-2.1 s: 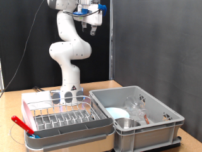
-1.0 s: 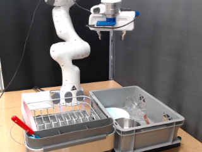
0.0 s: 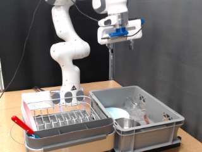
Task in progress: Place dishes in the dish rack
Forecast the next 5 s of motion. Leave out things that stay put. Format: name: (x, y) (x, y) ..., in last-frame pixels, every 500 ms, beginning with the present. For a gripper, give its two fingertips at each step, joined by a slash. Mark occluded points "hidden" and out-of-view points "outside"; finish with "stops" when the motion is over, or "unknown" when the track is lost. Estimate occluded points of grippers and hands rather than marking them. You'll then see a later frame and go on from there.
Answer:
robot gripper: (111, 53)/(131, 49) (108, 60)/(128, 60) (105, 67)/(125, 70) (104, 75)/(123, 80) (109, 81)/(128, 87) (113, 88)/(130, 97) (115, 89)/(132, 99) (117, 91)/(133, 101) (119, 97)/(134, 108) (120, 104)/(136, 116) (117, 108)/(132, 120)

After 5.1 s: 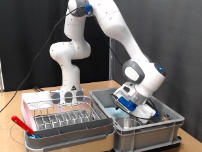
robot gripper: (116, 109)/(132, 121) (112, 110)/(127, 122) (111, 110)/(125, 122) (110, 110)/(124, 122) (110, 109)/(124, 122) (111, 110)/(124, 121) (115, 112)/(124, 120) (119, 113)/(123, 116) (120, 111)/(122, 113) (121, 105)/(127, 108) (120, 98)/(131, 106)

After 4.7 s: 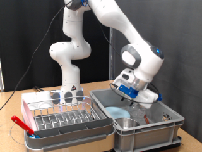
robot gripper: (122, 100)/(130, 106) (118, 96)/(131, 106) (116, 97)/(130, 107) (119, 104)/(127, 110) (122, 109)/(126, 112) (122, 111)/(126, 114) (117, 110)/(129, 118) (114, 112)/(129, 122) (113, 112)/(128, 123) (112, 111)/(127, 123) (112, 109)/(126, 121)

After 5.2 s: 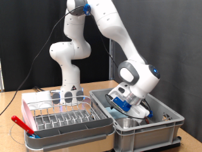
light blue plate: (116, 113) (116, 113) (116, 113) (116, 113) (115, 113) (115, 113) (115, 113) (115, 113) (114, 113) (113, 111) (112, 109)
robot gripper: (111, 109)/(126, 121) (112, 106)/(127, 118) (113, 104)/(128, 116) (113, 107)/(128, 119) (112, 109)/(127, 121) (111, 109)/(126, 121) (111, 110)/(126, 121) (111, 110)/(125, 122) (110, 110)/(124, 122) (108, 104)/(122, 116) (107, 99)/(119, 109)

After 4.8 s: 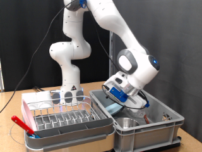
light blue plate: (113, 110) (112, 108) (110, 106) (112, 105) (118, 102) (120, 92) (118, 83) (123, 79) (117, 74) (118, 75) (116, 73)
robot gripper: (107, 98)/(121, 110) (107, 100)/(116, 108) (107, 101)/(112, 106) (110, 102)/(112, 104) (117, 98)/(120, 99) (118, 86)/(121, 87) (116, 75)/(119, 76) (116, 72)/(118, 73) (107, 67)/(110, 68) (105, 66)/(107, 67) (100, 64)/(101, 64)

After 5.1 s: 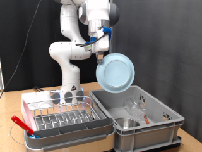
light blue plate: (115, 73) (99, 66) (87, 66) (74, 70) (60, 74) (56, 80) (56, 85) (51, 90) (48, 91) (46, 92) (43, 96)
robot gripper: (99, 63)/(100, 64) (83, 57)/(83, 58) (73, 54)/(71, 55) (61, 57)/(59, 58) (50, 60)/(47, 61) (47, 65)/(44, 66) (47, 70)/(44, 71) (43, 75)/(40, 76) (41, 76)/(38, 77) (40, 77)/(37, 78) (38, 80)/(35, 81)

